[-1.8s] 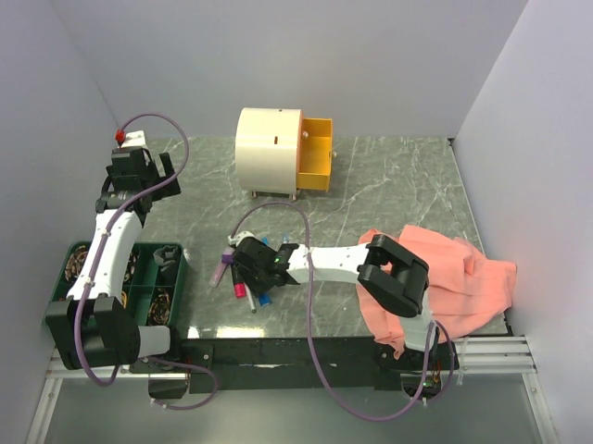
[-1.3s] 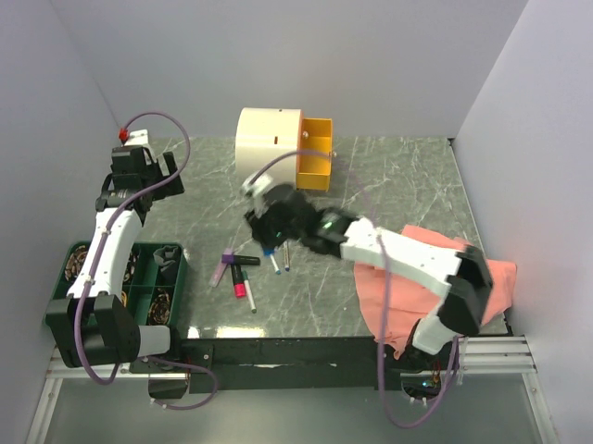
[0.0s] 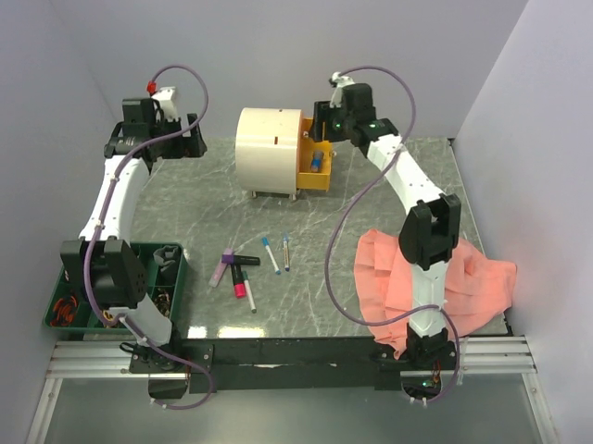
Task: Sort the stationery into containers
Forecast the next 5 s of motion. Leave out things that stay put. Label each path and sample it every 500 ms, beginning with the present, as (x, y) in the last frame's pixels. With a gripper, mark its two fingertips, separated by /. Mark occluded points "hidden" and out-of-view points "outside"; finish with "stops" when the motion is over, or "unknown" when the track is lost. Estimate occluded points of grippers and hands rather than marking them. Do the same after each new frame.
small blue and grey cylinder: (316, 161) (308, 159) (299, 160) hidden hidden hidden hidden hidden hidden hidden hidden
yellow drawer: (314, 154) (314, 154) (314, 154) (313, 154) (307, 154) (294, 155) stops
robot's left gripper: (176, 149)/(206, 148) (192, 136)/(216, 137) (203, 140)/(223, 141) (212, 142)/(231, 144) (215, 143)/(235, 145) (216, 144)/(236, 146) (216, 145)/(237, 148) (197, 146)/(220, 149) (197, 150)/(220, 153) (198, 154)/(221, 157) (198, 154)/(221, 158)
robot's right gripper: (311, 134)/(328, 132) (343, 143)/(343, 143) (336, 145)/(336, 146) (334, 146)/(335, 147) (323, 147)/(323, 148) (307, 153)/(308, 153) (304, 150)/(308, 154) (326, 139)/(328, 147) (315, 132)/(317, 140) (310, 128)/(312, 135) (306, 134)/(308, 141)

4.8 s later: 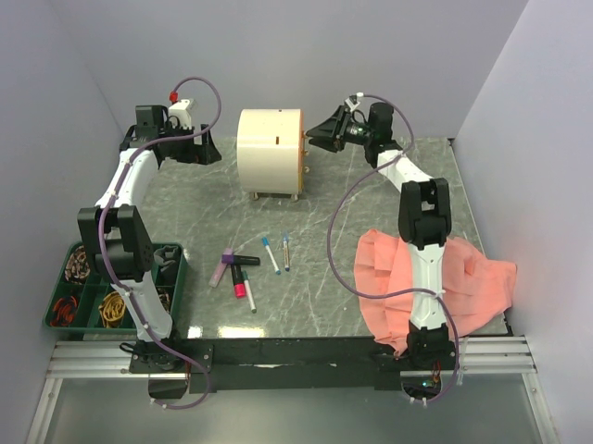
orange drawer: (288, 142) (288, 142) (290, 142) (304, 142) (313, 142) stops
robot's left gripper: (198, 154)/(221, 157) (198, 155)/(222, 158) (200, 154)/(224, 157) (200, 154)/(224, 157) (200, 154)/(224, 157) (200, 153)/(224, 157) (200, 153)/(223, 157) (184, 163)/(211, 166) (175, 193)/(205, 195) (156, 186)/(189, 188) (135, 190)/(170, 187)
robot's right gripper: (306, 134)/(308, 141) (304, 132)/(305, 138) (304, 133)/(305, 136) (324, 133)/(325, 136) (332, 134)/(332, 137) (335, 135)/(335, 138) (335, 133)/(336, 140) (360, 147)/(365, 155) (295, 240)/(305, 230) (249, 261)/(249, 239) (237, 258)/(235, 239)

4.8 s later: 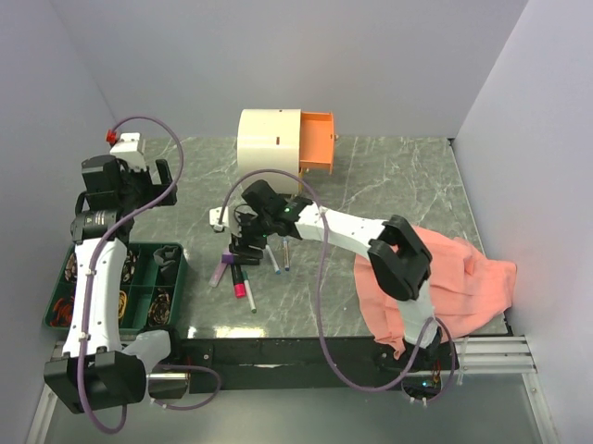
black highlighter with purple cap: (241, 260) (241, 260) (241, 260) (242, 259) (245, 251) (273, 188) (304, 120) (314, 130) (320, 140) stops
robot's left gripper: (140, 188)/(175, 186) (131, 191)/(166, 188) (127, 193)/(162, 188) (128, 195)/(163, 190) (136, 196)/(170, 192) (148, 206)/(179, 200) (149, 207)/(180, 200) (153, 212)/(184, 206) (184, 232)/(211, 228) (207, 249)/(228, 248) (213, 258)/(233, 259)
robot's right gripper: (240, 258)/(239, 237) (237, 263)/(235, 246) (235, 262)/(234, 249) (239, 266)/(238, 255) (243, 260)/(243, 252) (262, 137)/(268, 131) (296, 116)/(303, 115) (314, 119)/(322, 119) (312, 110)/(327, 111) (346, 108)/(362, 109) (359, 123)/(374, 126)

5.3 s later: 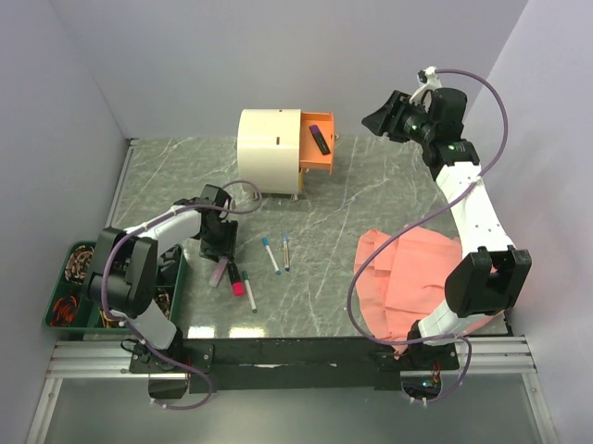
lilac highlighter: (221, 267) (222, 267) (251, 219) (283, 172) (314, 138) (317, 133) (315, 144) stops
black highlighter with pink cap: (235, 278) (254, 269) (254, 269) (254, 269) (254, 269) (254, 269) (254, 269) (254, 269) (254, 270) (254, 271) (257, 266)
robot's left gripper: (218, 260)/(233, 261) (222, 259)/(230, 259) (231, 226)/(238, 227) (293, 144)/(298, 148) (324, 124)/(329, 127) (320, 121)/(325, 124) (306, 89)/(328, 102) (257, 198)/(265, 226) (251, 258)/(249, 280) (258, 264)/(253, 282) (259, 272)/(257, 275)
robot's right gripper: (364, 120)/(378, 124) (366, 126)/(379, 131) (368, 127)/(382, 131) (372, 138)/(386, 141) (374, 142)/(389, 145) (379, 145)/(393, 149) (379, 146)/(394, 150) (376, 160)/(391, 163) (373, 169)/(388, 169) (372, 176)/(387, 175) (374, 176)/(389, 176)

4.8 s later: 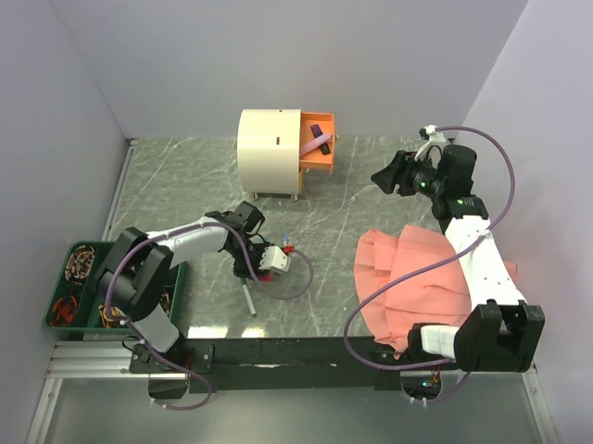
black highlighter with pink cap: (254, 272) (285, 217) (322, 150) (331, 118) (322, 111) (314, 124) (306, 130) stops
robot's left gripper: (259, 268)/(256, 280) (281, 230)/(280, 236) (335, 142)/(337, 147) (334, 119)/(337, 122) (319, 101)/(325, 105) (299, 79)/(320, 90) (214, 117)/(245, 121) (183, 201)/(211, 196) (124, 204)/(162, 194) (112, 215)/(152, 203) (114, 214)/(153, 203)
robot's right gripper: (373, 176)/(389, 176) (374, 174)/(389, 174) (376, 172)/(391, 174) (381, 170)/(396, 173) (380, 172)/(394, 176) (380, 171)/(394, 176) (361, 183)/(378, 182) (295, 232)/(309, 224) (267, 257)/(281, 251) (266, 262)/(279, 256) (267, 258)/(269, 257)

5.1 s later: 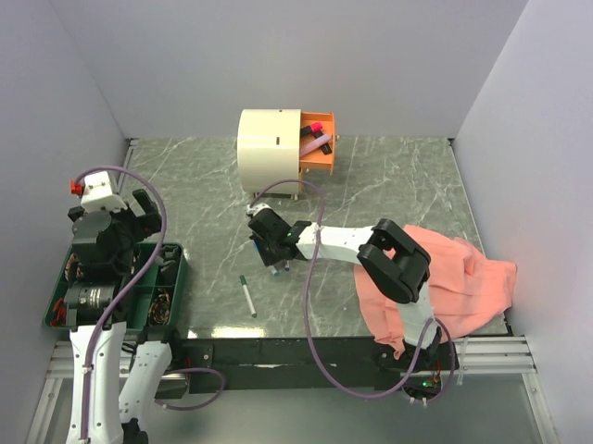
white marker with blue cap: (265, 258) (261, 182) (285, 123) (320, 114) (315, 125) hidden hidden hidden hidden hidden hidden
robot's left gripper: (114, 214)/(154, 202) (117, 205)/(156, 194) (121, 196)/(159, 186) (123, 196)/(161, 186) (126, 195)/(162, 185) (138, 198)/(174, 191) (193, 255)/(217, 249) (211, 282)/(232, 275) (197, 248)/(222, 239) (178, 227)/(208, 219) (171, 223)/(202, 217)
robot's right gripper: (266, 259)/(266, 259) (241, 194)/(241, 194) (298, 109)/(298, 109) (321, 117)/(321, 117) (314, 124)/(318, 124) (312, 123)/(323, 123) (332, 123)/(345, 123) (330, 180)/(343, 178) (285, 238)/(298, 238) (283, 250)/(294, 249) (283, 248)/(283, 248)

